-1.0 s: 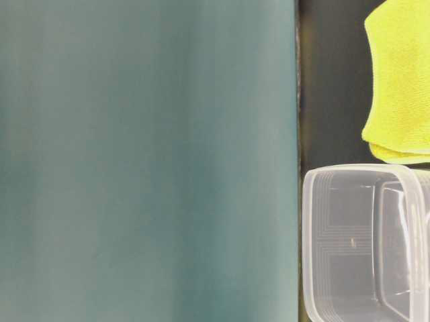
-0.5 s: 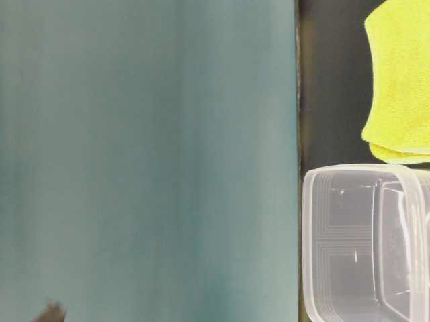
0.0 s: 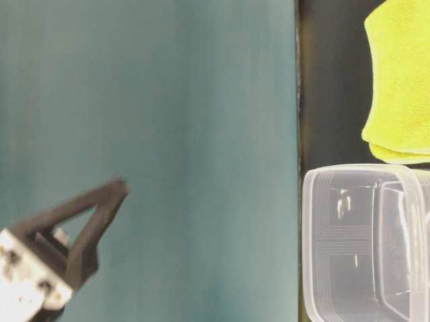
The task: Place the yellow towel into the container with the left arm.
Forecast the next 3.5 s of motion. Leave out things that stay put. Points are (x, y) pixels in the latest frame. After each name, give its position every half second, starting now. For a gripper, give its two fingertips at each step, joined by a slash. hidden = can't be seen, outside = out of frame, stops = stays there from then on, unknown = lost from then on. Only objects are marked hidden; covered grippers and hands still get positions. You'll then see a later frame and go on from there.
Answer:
yellow towel: (402, 80) (402, 80) (403, 80) (404, 78) (358, 95) (214, 229) (245, 245) (286, 247)
black robot gripper: (120, 179)/(127, 187) (258, 87)/(261, 96) (364, 65)/(365, 75) (428, 49)/(428, 59) (345, 70)/(345, 78) (191, 235)/(192, 242) (225, 260)/(227, 268) (263, 265)/(266, 273)

